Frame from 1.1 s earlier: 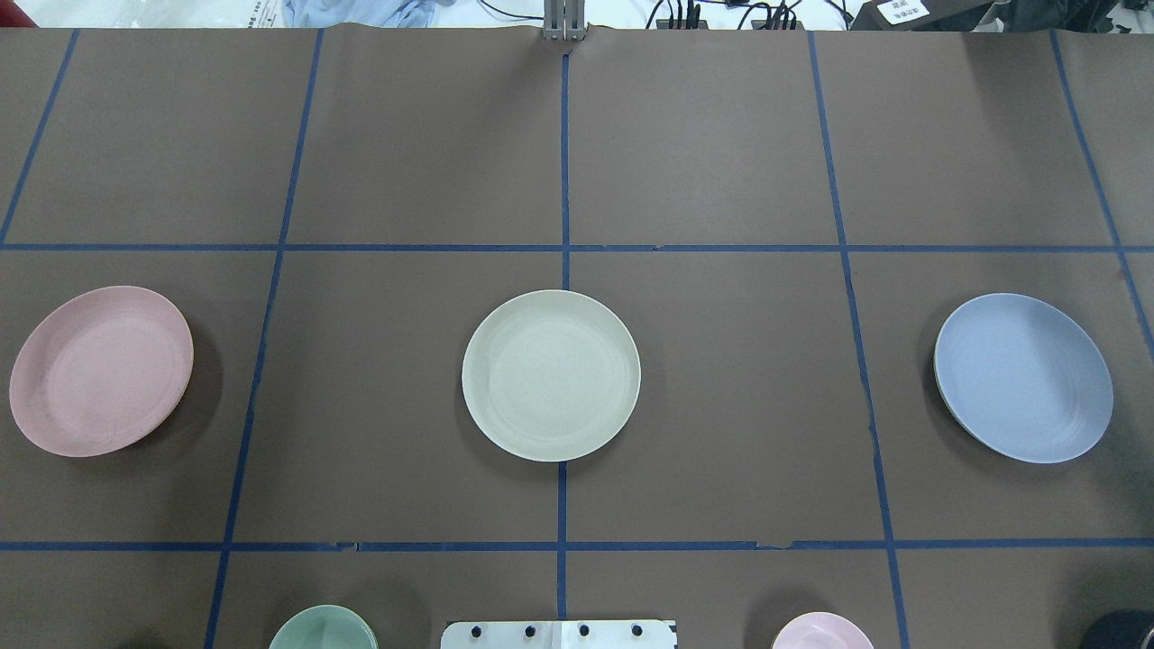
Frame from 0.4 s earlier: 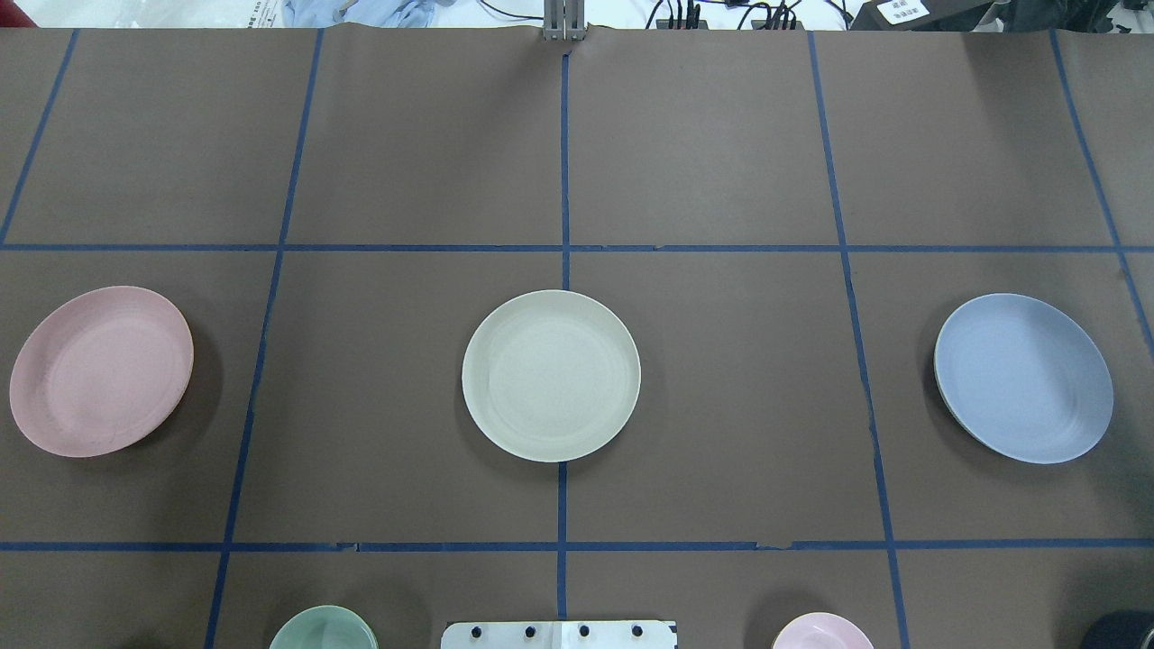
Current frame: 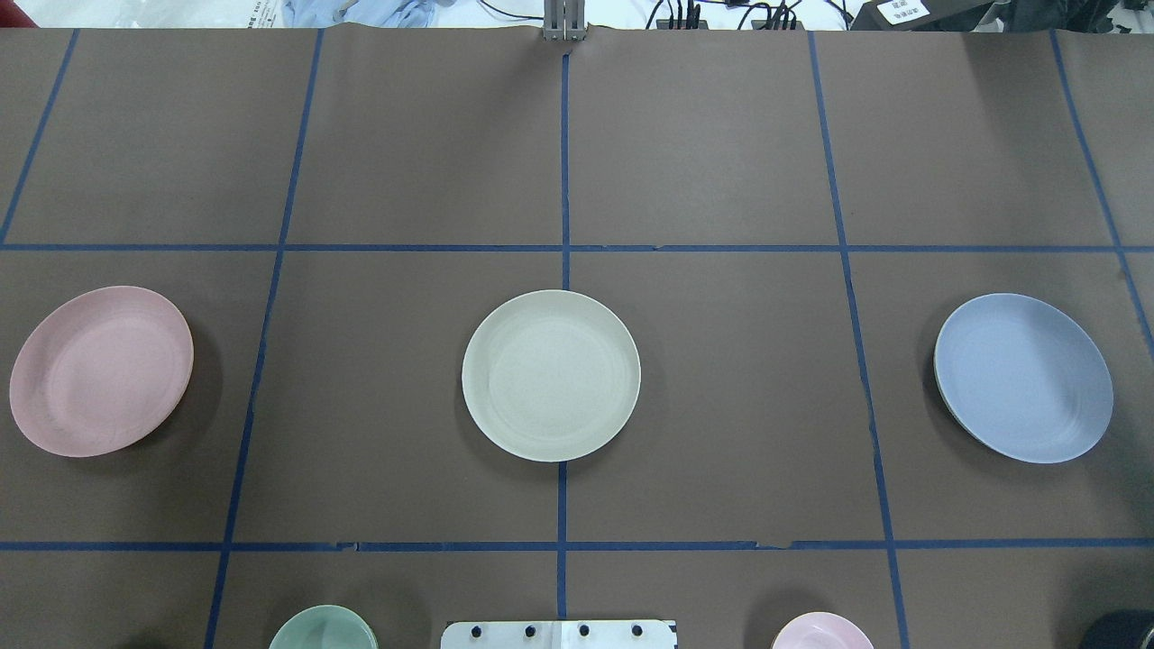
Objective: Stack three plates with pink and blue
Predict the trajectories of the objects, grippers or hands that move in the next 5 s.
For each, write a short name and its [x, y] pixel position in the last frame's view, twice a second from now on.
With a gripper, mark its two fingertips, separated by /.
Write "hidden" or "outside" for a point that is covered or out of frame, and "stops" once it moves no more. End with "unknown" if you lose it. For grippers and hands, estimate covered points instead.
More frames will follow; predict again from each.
pink plate: [101, 371] [101, 371] [101, 371] [104, 373] [133, 362] [222, 295] [412, 314] [507, 344] [545, 370] stops
robot's left gripper: outside outside/[45, 328] [20, 331]/[61, 343] [35, 341]/[50, 346] [51, 337]/[54, 338] [139, 282]/[142, 282] [331, 301]/[333, 301] [420, 334]/[423, 333] [453, 344]/[460, 344] [435, 308]/[489, 302] [400, 252]/[462, 241]
robot's right gripper: outside outside outside outside outside outside outside outside [1129, 271]/outside [1102, 315]/[1151, 304] [1079, 338]/[1127, 326]

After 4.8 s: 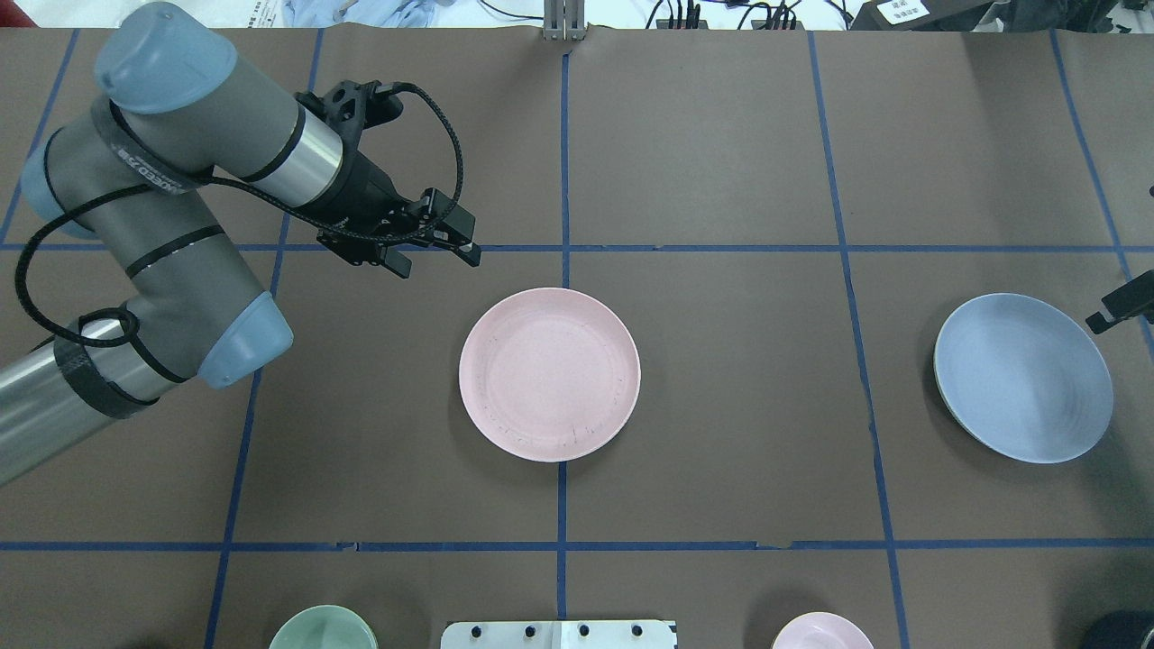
blue plate: [1024, 379] [1024, 379] [1023, 378] [983, 356] [831, 350] [666, 347] [558, 351] [550, 370] stops
robot's left gripper: [410, 267]/[472, 257] [395, 244]/[457, 232] [387, 243]/[450, 230] [373, 246]/[435, 234] [278, 229]/[337, 228] [205, 221]/[261, 228] [199, 222]/[255, 229] [192, 223]/[249, 229] [97, 224]/[153, 240] outside outside
robot's right gripper: [1090, 329]/[1141, 319] [1065, 346]/[1108, 333] [1063, 352]/[1087, 345] [1052, 335]/[1055, 334] [934, 305]/[936, 305] [708, 325]/[711, 326] [639, 354]/[644, 356] [625, 347]/[670, 360] [785, 288]/[844, 308] [1038, 277]/[1100, 279] outside

